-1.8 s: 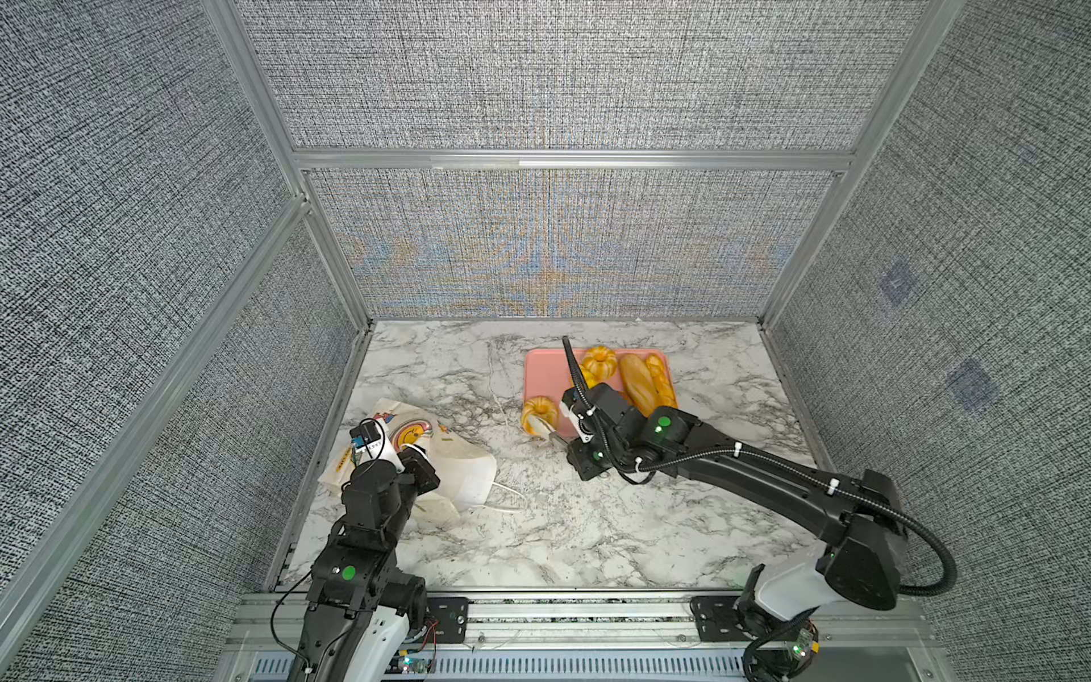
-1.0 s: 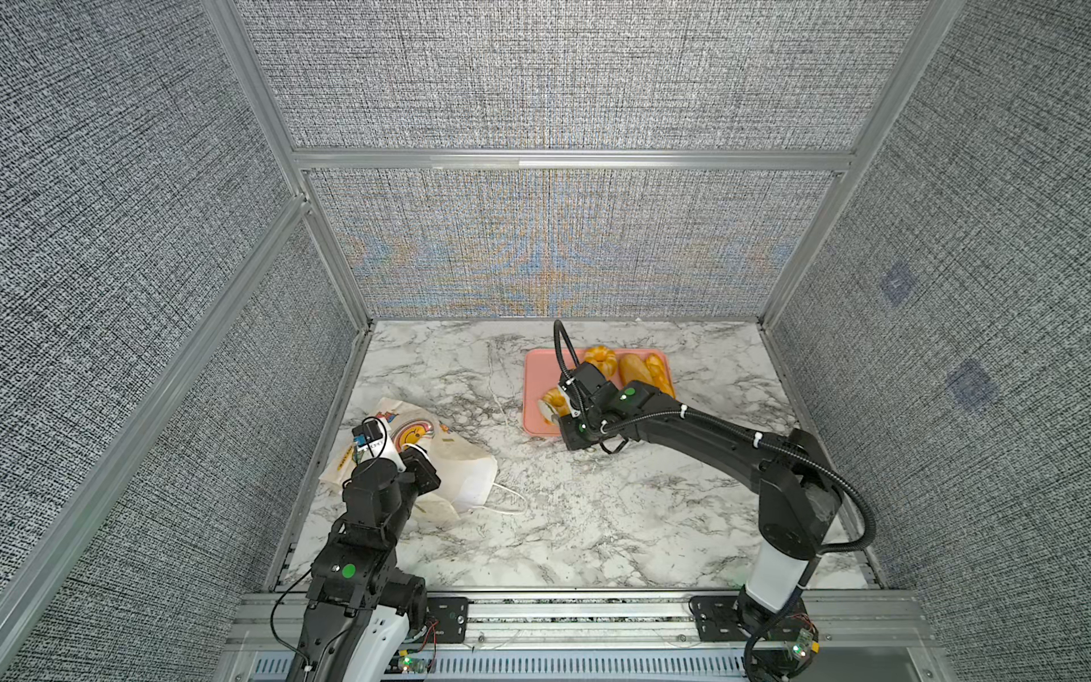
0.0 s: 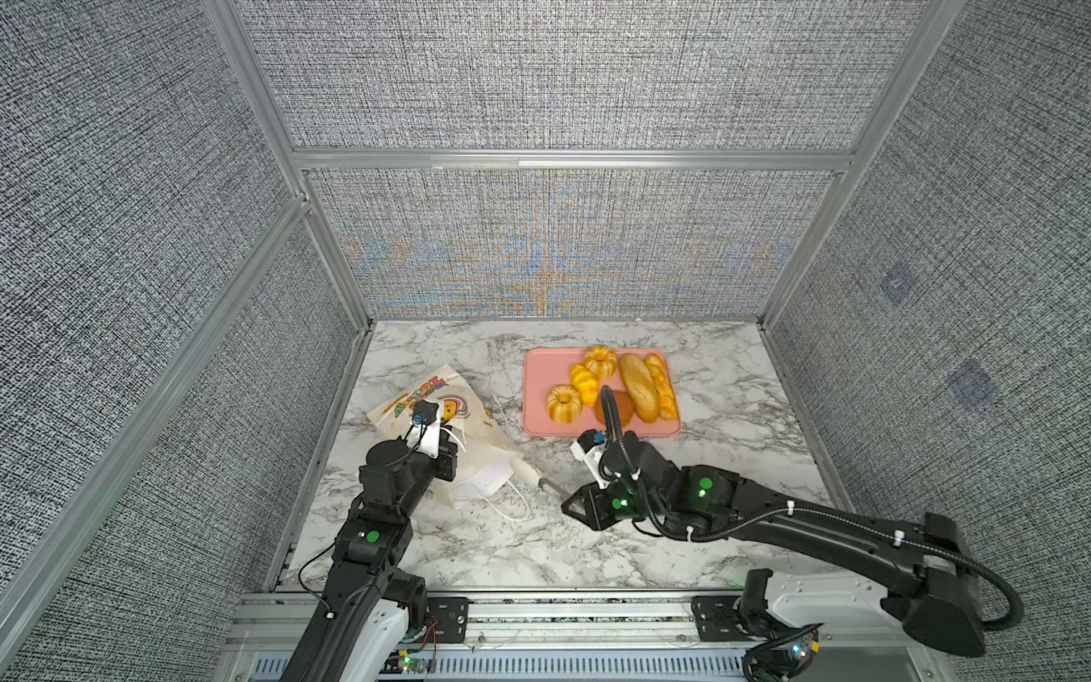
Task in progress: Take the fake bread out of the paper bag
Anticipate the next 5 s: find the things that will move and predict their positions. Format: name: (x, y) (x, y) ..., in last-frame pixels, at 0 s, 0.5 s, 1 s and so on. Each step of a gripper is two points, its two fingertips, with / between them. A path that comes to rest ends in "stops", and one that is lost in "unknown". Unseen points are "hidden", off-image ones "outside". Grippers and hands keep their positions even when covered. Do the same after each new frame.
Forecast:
yellow croissant: hidden hidden hidden hidden hidden hidden hidden hidden hidden (466, 434) (498, 404)
metal tongs with white tips: (544, 484) (503, 468) (463, 451) (458, 447) (458, 447) (456, 444) (453, 440) (455, 441) (471, 448) (500, 452) (535, 429)
robot's left gripper: (450, 423)/(451, 423) (453, 433)/(454, 434) (453, 432)/(454, 432) (453, 431)/(454, 432) (453, 432)/(454, 432) (453, 433)/(454, 433) (453, 433)/(454, 434) (449, 432)/(451, 432) (436, 409)/(437, 409) (430, 403)/(431, 402) (430, 396)/(431, 396)
robot's right gripper: (564, 507)/(571, 505) (510, 503)/(516, 503) (470, 465)/(478, 469) (468, 456)/(479, 465) (465, 453)/(476, 463) (471, 456)/(482, 466) (468, 445)/(474, 452) (464, 443)/(468, 448) (490, 482)/(496, 483) (513, 484)/(520, 481) (556, 457)/(564, 451)

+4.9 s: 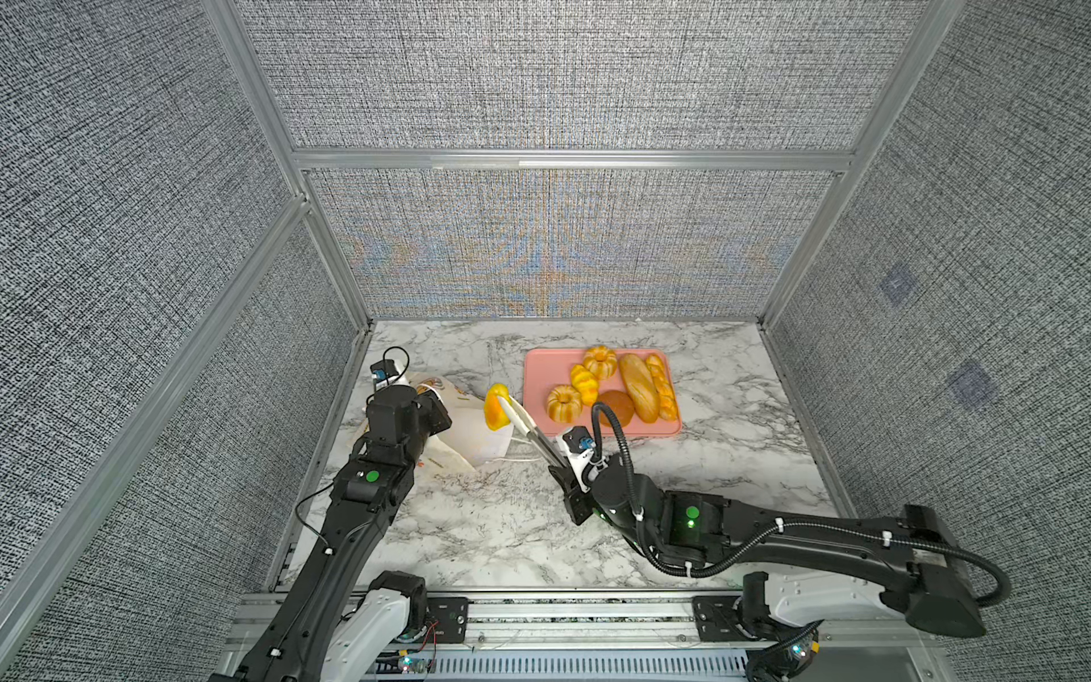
white paper bag: (435, 430) (421, 441) (413, 449) (413, 450) (413, 451) (413, 452) (437, 428) (467, 397) (476, 367) (474, 352) (471, 353)
yellow croissant: (496, 407) (512, 383) (529, 366) (549, 361) (558, 361) stops
metal tongs with white tips: (534, 433) (542, 403) (553, 383) (566, 379) (575, 377) (578, 374) (611, 375) (653, 378) (672, 395) (673, 419) (671, 428)
robot's left gripper: (429, 395)/(430, 394) (431, 404)/(432, 404) (429, 409)/(430, 409) (432, 412)/(433, 412) (433, 414)/(434, 413) (434, 416)/(435, 416) (433, 409)/(434, 408) (437, 370)/(438, 369) (416, 347)/(417, 346) (421, 327)/(421, 327) (424, 326)/(425, 325)
robot's right gripper: (552, 466)/(559, 460) (580, 399)/(586, 392) (574, 390)/(576, 382) (586, 383)/(586, 377) (595, 385)/(595, 374) (596, 387)/(598, 374) (606, 376)/(611, 364) (664, 387)/(676, 382) (679, 430)/(689, 428) (678, 448)/(688, 446) (679, 455)/(689, 454)

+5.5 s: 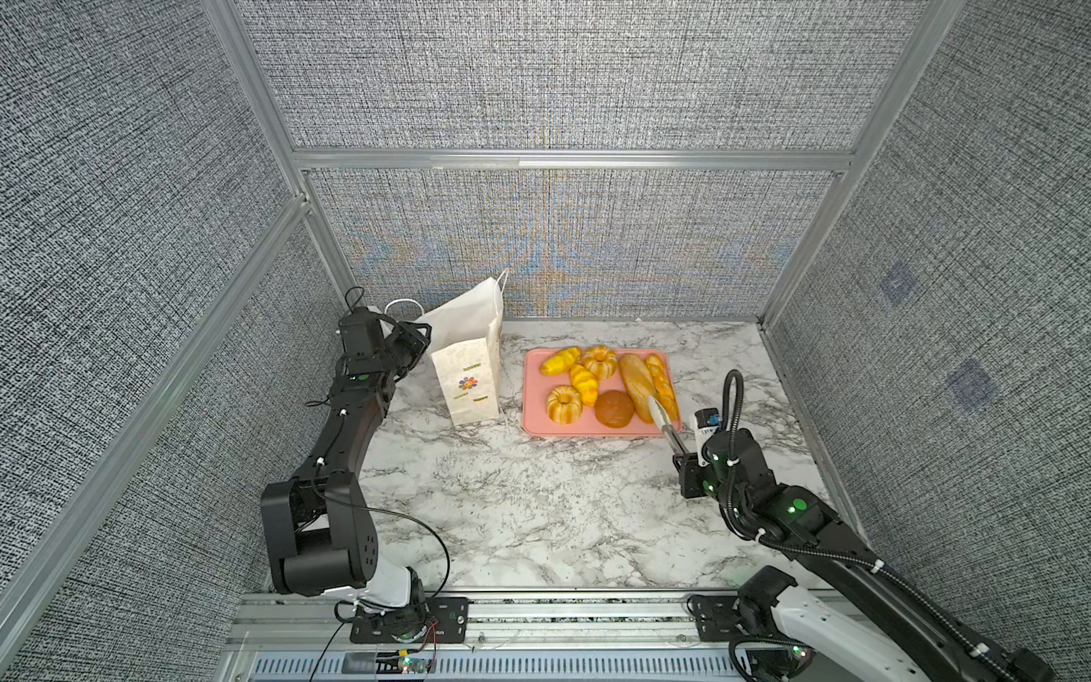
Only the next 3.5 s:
metal tongs with white tips: (668, 431) (671, 429) (694, 398) (709, 371) (690, 379) stops
robot's left gripper: (422, 336)/(429, 325) (409, 336)/(435, 312) (378, 355)/(419, 336) (352, 404)/(398, 385) (362, 414)/(409, 399) (377, 424)/(420, 415) (393, 428)/(438, 426) (398, 412)/(441, 413)
robot's right gripper: (675, 458)/(685, 457) (675, 458)/(685, 457) (692, 428)/(702, 428) (699, 373)/(710, 374) (688, 367)/(712, 366) (704, 381)/(746, 385) (700, 424)/(742, 427) (700, 418)/(743, 420)

